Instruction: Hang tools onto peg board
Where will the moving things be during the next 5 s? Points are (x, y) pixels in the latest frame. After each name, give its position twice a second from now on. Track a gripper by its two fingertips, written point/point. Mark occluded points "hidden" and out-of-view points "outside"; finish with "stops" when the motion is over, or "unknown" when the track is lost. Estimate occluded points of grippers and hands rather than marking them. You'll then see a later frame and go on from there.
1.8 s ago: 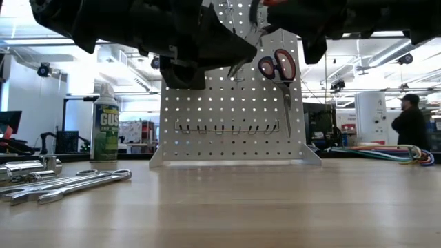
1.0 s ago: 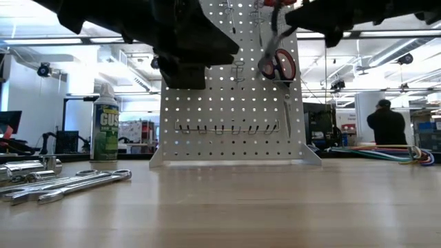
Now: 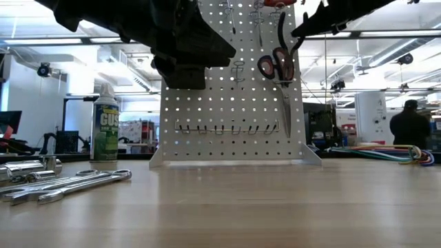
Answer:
black-handled pliers: (288, 56) (281, 72) (280, 77) (283, 80) (283, 80) (281, 85) stops
robot's left gripper: (228, 61)/(233, 53) (228, 61)/(233, 53) (226, 64)/(231, 57) (226, 64)/(231, 57) (224, 68)/(229, 61) (224, 67)/(230, 60) (224, 67)/(230, 60) (221, 68)/(227, 62) (217, 72)/(223, 68) (210, 77)/(215, 73) (197, 77)/(203, 75)
robot's right gripper: (292, 35)/(292, 35) (282, 53)/(282, 53) (283, 53)/(284, 54) (294, 43)/(297, 45) (309, 44)/(311, 45) (297, 61)/(297, 61) (289, 58)/(289, 58) (290, 50)/(291, 50) (286, 46)/(288, 44) (274, 54)/(274, 54) (254, 71)/(254, 71)

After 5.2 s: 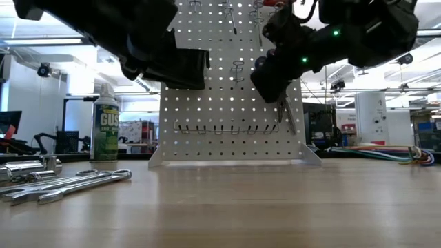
robot's left gripper: (193, 83)/(198, 81) (184, 96)/(189, 95) (179, 100)/(185, 99) (179, 95)/(185, 92) (189, 85)/(196, 82) (208, 77)/(214, 71) (199, 77)/(205, 74) (167, 116)/(172, 115) (158, 130)/(162, 130) (119, 153)/(118, 149) (90, 165)/(89, 165)
robot's right gripper: (256, 74)/(256, 74) (261, 66)/(261, 66) (266, 45)/(266, 45) (287, 32)/(287, 32) (299, 56)/(299, 56) (306, 78)/(306, 78) (291, 77)/(291, 77) (264, 85)/(264, 85) (264, 71)/(264, 71) stops

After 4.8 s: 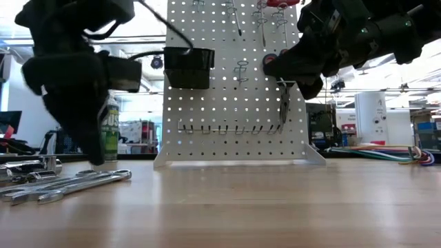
silver combination wrench: (47, 182) (47, 182) (45, 181) (78, 144) (165, 57) (207, 15) (220, 6) (227, 6) (234, 7) (236, 16) (235, 4)
chrome socket: (41, 177) (41, 177) (41, 176) (43, 176) (48, 177) (51, 177) stops
long chrome socket: (25, 169) (25, 169) (25, 169) (29, 168) (38, 168) (41, 167) stops
robot's left gripper: (97, 163)/(96, 163) (92, 167)/(91, 167) (83, 190)/(81, 192) (124, 145)/(124, 145) (190, 26)/(190, 26) (213, 5)/(213, 5) outside outside outside outside outside
robot's right gripper: (264, 71)/(264, 71) (264, 74)/(264, 74) (263, 75)/(263, 75) (260, 69)/(260, 69) (256, 33)/(255, 37) outside/(237, 19) outside/(234, 14) outside/(227, 10) outside/(226, 11) (227, 13)/(227, 14) outside

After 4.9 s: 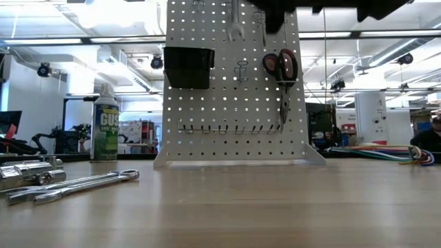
silver combination wrench: (235, 4) (235, 2) (236, 1) (240, 3) (235, 1) (222, 5) (219, 6) (213, 3) (187, 0) (191, 0) (193, 0)
robot's left gripper: outside outside (243, 1)/outside outside outside (219, 14)/(219, 8) (232, 19)/(235, 12) (230, 7)/(230, 7) outside outside outside

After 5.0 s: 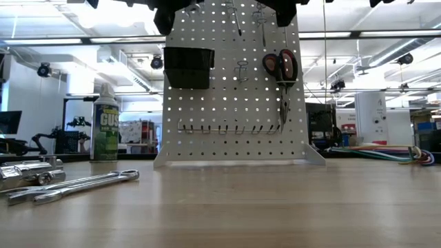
silver combination wrench: (61, 183) (61, 183) (61, 183) (61, 183) (61, 183) (61, 183) (61, 183) (60, 183) (59, 181) (67, 179) (104, 176)
long chrome socket: (41, 167) (41, 167) (41, 167) (41, 167) (41, 167) (41, 167) (41, 167) (39, 167) (33, 166) (34, 165) (62, 165)
robot's left gripper: outside (200, 26)/(201, 20) (197, 33)/(199, 22) (180, 28)/(182, 16) (148, 39)/(149, 29) (103, 69)/(107, 57) (94, 131)/(103, 127) (100, 158)/(110, 154) (90, 192)/(101, 194) (106, 188)/(107, 189) (155, 105)/(155, 104)
robot's right gripper: outside outside outside outside outside outside outside/(245, 3) (247, 3)/(246, 11) (248, 8)/(248, 15) stops

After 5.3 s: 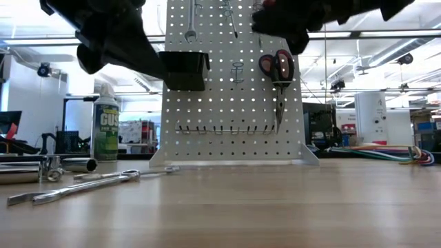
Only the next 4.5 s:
silver combination wrench: (127, 174) (128, 175) (129, 175) (146, 176) (150, 176) (150, 176) (150, 176) (150, 176) (160, 175) (181, 174)
long chrome socket: (79, 165) (95, 164) (111, 163) (123, 161) (132, 161) (141, 161) (144, 160) stops
robot's left gripper: (164, 74)/(165, 74) (130, 145)/(130, 145) (142, 177)/(142, 177) (169, 170)/(169, 170) (166, 172)/(166, 172) (167, 171)/(167, 171) (171, 169)/(171, 169) (173, 169)/(173, 169) (172, 169)/(172, 169) (162, 153)/(162, 153)
robot's right gripper: (252, 21)/(252, 30) (216, 107)/(218, 111) (202, 138)/(204, 139) (194, 172)/(193, 172) (214, 178)/(210, 175) (207, 174)/(202, 169) (201, 166)/(196, 163) (194, 180)/(191, 177) (203, 187)/(201, 186) (215, 163)/(215, 163)

